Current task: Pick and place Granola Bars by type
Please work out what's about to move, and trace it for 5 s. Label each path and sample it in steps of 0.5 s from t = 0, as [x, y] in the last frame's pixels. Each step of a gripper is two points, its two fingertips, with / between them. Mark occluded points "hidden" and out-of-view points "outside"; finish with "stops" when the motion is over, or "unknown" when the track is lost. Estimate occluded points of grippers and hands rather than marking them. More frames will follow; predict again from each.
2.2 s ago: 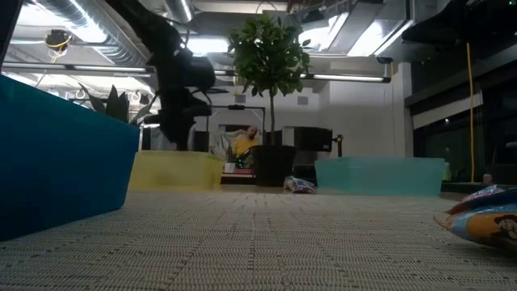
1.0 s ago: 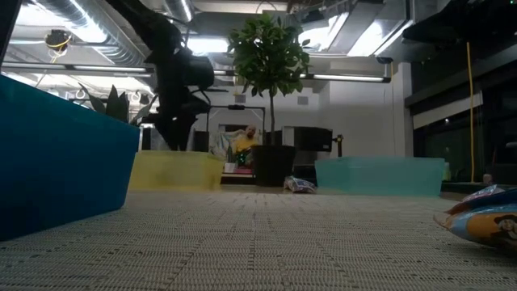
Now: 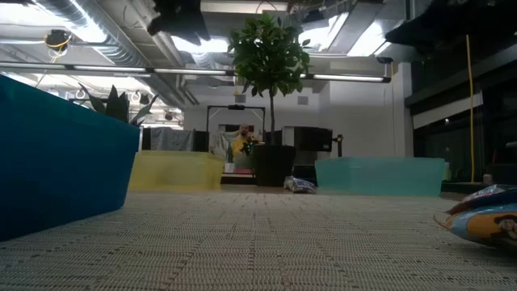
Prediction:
purple and white granola bar: [300, 185] [300, 185] [300, 185] [300, 185] [300, 185] [300, 185] [299, 185] [298, 186] [294, 185] [290, 180] [285, 170]
robot's left gripper: [201, 46]/[208, 41] [200, 35]/[207, 30] [204, 24]/[209, 19] [196, 7]/[200, 0] stops
robot's right gripper: [382, 43]/[381, 44] [337, 33]/[338, 42] [307, 82]/[317, 95] [293, 126]/[310, 137] [286, 156]/[304, 165] [279, 170]/[297, 173] [281, 170]/[298, 170] [288, 180]/[306, 181] [279, 185]/[296, 187] [284, 185]/[288, 186] [275, 162]/[277, 163]

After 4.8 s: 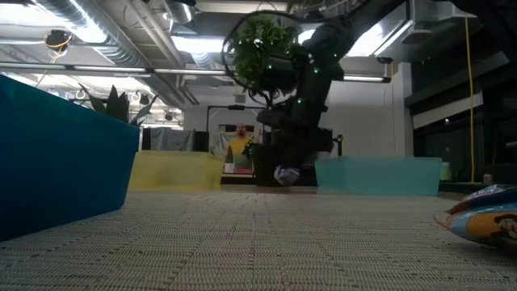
purple and white granola bar: [287, 175] [283, 162] [292, 110] [306, 48] [313, 11] hidden hidden hidden hidden hidden hidden
robot's left gripper: [196, 5]/outside [196, 5]/outside [196, 5]/outside [196, 5]/outside [196, 6]/outside outside outside outside outside outside outside
robot's right gripper: [280, 175]/[281, 175] [273, 159]/[274, 159] [296, 127]/[297, 127] [305, 31]/[306, 33] [311, 9]/[310, 10] outside outside outside outside outside outside

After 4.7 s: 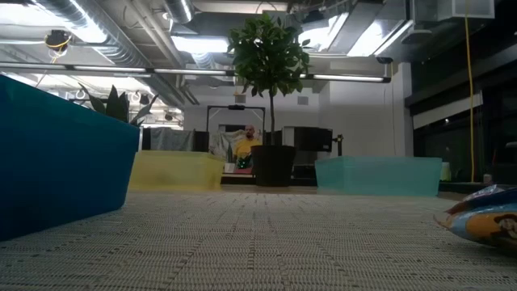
purple and white granola bar: hidden hidden hidden hidden hidden hidden hidden [5, 3] [52, 11] [53, 16] hidden
robot's right gripper: outside outside outside outside outside/[351, 2] outside outside stops

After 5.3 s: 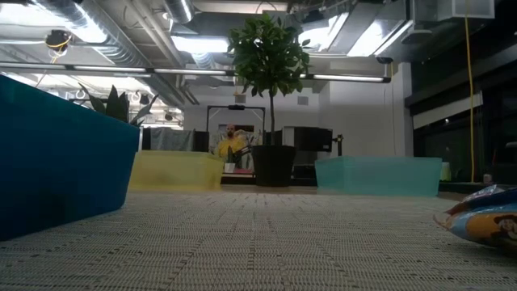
white, red and blue granola bar: [490, 198] [490, 198] [490, 198] [490, 198] [490, 198] [490, 198] [490, 198] [480, 198] [475, 167] [457, 113] [390, 15]
robot's left gripper: outside outside [176, 5]/outside [166, 15]/[179, 12] [162, 22]/[175, 18] [161, 22]/[174, 18] [161, 22]/[174, 18] [161, 22]/[174, 18] [161, 22]/[174, 18] [162, 22]/[174, 18] [166, 18]/[179, 13]
robot's right gripper: outside outside/[399, 9] [472, 18]/[446, 42] [515, 71]/[473, 98] [514, 123]/[474, 146] [506, 172]/[457, 182] [511, 209]/[460, 207] [492, 216]/[459, 211] [483, 214]/[473, 212] [441, 126]/[438, 127] [369, 4]/[369, 6]

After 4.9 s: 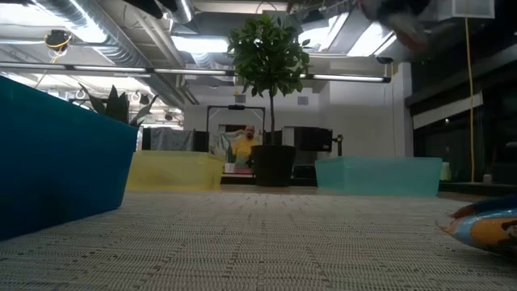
white, red and blue granola bar: [394, 20] [381, 4] hidden hidden hidden hidden hidden hidden hidden hidden hidden
robot's left gripper: [163, 20]/[176, 16] [195, 3]/outside outside outside outside outside outside outside outside outside [203, 15]/[205, 12]
robot's right gripper: [377, 24]/[376, 26] outside outside outside outside outside outside outside outside outside outside

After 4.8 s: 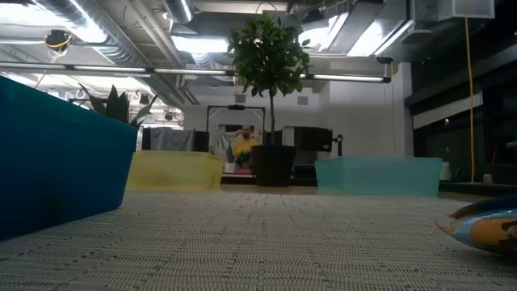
white, red and blue granola bar: hidden hidden [183, 112] [181, 136] [173, 155] hidden hidden hidden hidden hidden hidden
robot's left gripper: outside [188, 35]/[191, 33] [173, 91]/[177, 91] [166, 141]/[169, 142] [161, 149]/[167, 150] [170, 127]/[182, 128] [185, 65]/[195, 56] [184, 21]/[191, 9] [183, 19]/[191, 8] stops
robot's right gripper: outside outside outside outside outside outside outside outside/[454, 10] outside/[492, 56] outside outside

